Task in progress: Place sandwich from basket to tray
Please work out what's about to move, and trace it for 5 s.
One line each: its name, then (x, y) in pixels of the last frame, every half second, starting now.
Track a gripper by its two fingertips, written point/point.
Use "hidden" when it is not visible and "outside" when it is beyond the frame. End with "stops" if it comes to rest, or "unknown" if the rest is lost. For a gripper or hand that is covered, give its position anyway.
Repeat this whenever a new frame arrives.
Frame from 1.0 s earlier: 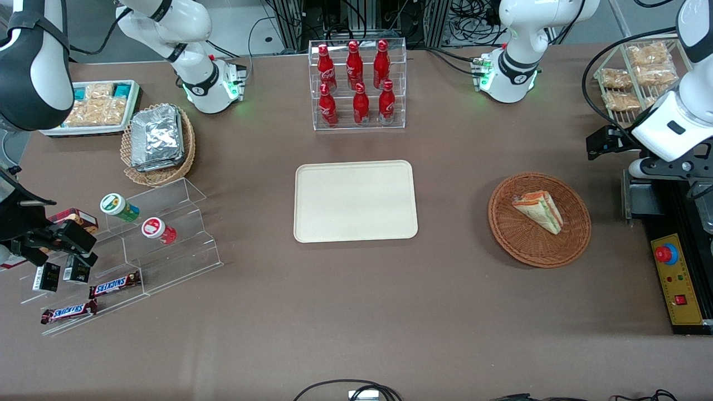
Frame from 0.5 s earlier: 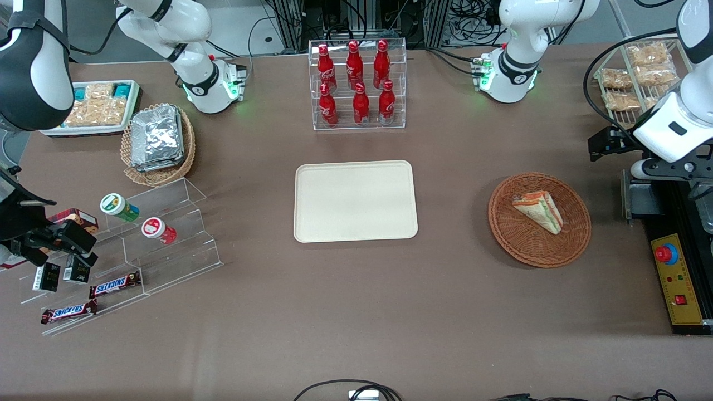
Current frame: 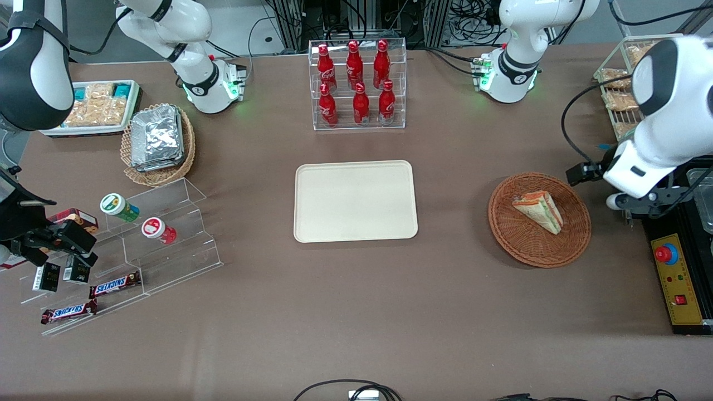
wrapped triangular sandwich: (539, 211) (539, 211) (539, 211) (539, 211) (539, 211) (540, 211) (550, 209) (544, 209) (507, 212) (458, 210) (422, 204)
gripper: (573, 182)/(613, 177) (561, 200)/(591, 186) (548, 208)/(572, 189) (536, 214)/(555, 194) (531, 215)/(548, 196) (535, 211)/(542, 203) (544, 205)/(549, 201) (553, 206)/(558, 202) (504, 204)/(511, 202) (452, 194)/(459, 193) (417, 187)/(424, 187)

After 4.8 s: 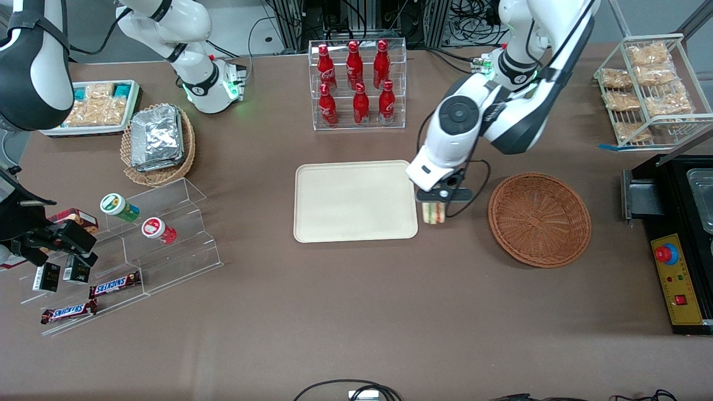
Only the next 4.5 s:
wrapped triangular sandwich: (433, 205) (407, 204) (388, 200) (386, 199) (385, 197) hidden (384, 196) stops
gripper: (428, 187)/(435, 187) (402, 189)/(409, 189) (383, 193)/(389, 193) (382, 190)/(387, 190) (377, 188)/(396, 189) (378, 199)/(408, 197) (420, 223)/(452, 213) (477, 231)/(511, 215) (529, 210)/(569, 198) (595, 164)/(641, 161)

